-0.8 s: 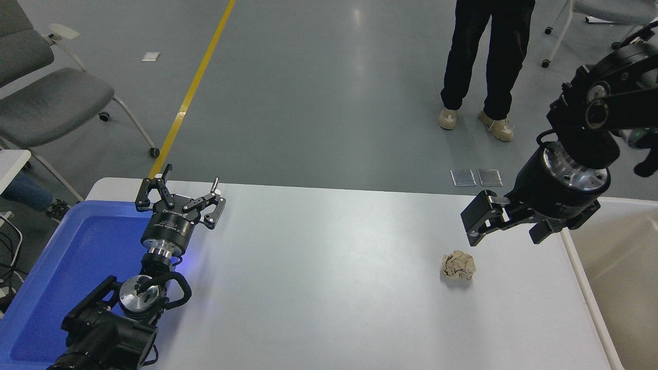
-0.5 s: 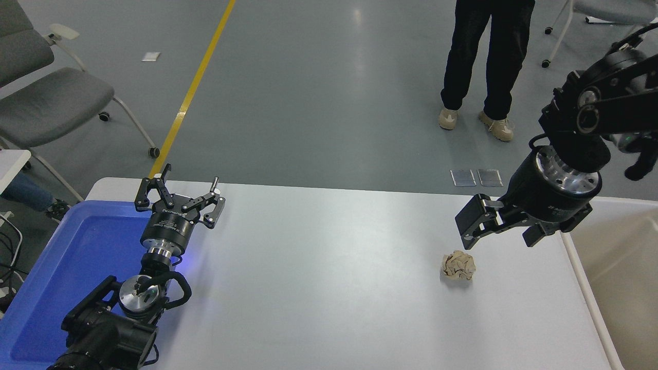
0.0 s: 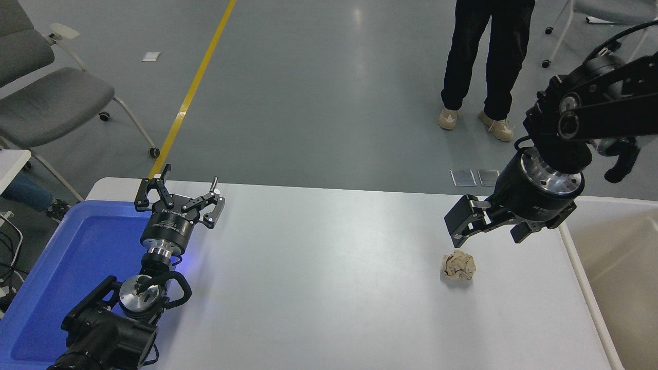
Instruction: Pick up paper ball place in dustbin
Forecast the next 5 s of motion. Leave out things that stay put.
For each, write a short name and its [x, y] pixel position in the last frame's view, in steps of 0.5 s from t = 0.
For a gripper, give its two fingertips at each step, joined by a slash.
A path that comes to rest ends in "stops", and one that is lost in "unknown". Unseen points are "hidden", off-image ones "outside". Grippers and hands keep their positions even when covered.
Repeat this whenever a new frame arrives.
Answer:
crumpled brown paper ball: [459, 266] [459, 266] [459, 266] [459, 266] [459, 266] [461, 268] [466, 267] [522, 208] [584, 148] [625, 112] hidden
robot's right gripper: [460, 241]/[515, 238] [462, 236]/[514, 232] [472, 231]/[515, 226] [454, 245]/[493, 242] [442, 253]/[479, 251] [451, 261]/[472, 259] [462, 258]/[462, 258] [507, 216]/[507, 216] [566, 130]/[566, 130] outside outside

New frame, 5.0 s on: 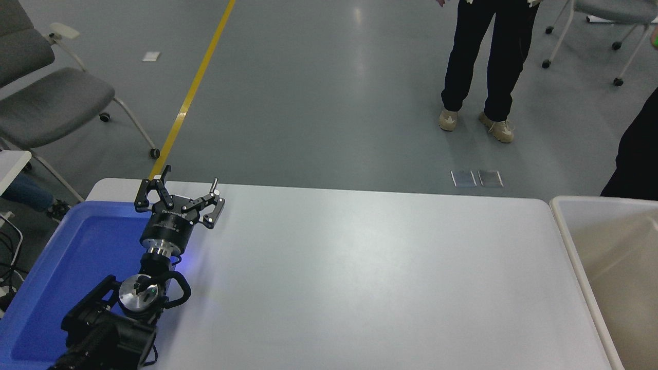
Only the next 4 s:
robot's right gripper: outside [652, 273]/[652, 273] outside/[642, 309] outside/[650, 305] [638, 189]/[625, 228] [570, 97]/[561, 141] [509, 80]/[497, 124] [494, 98]/[465, 133] [494, 131]/[459, 156]

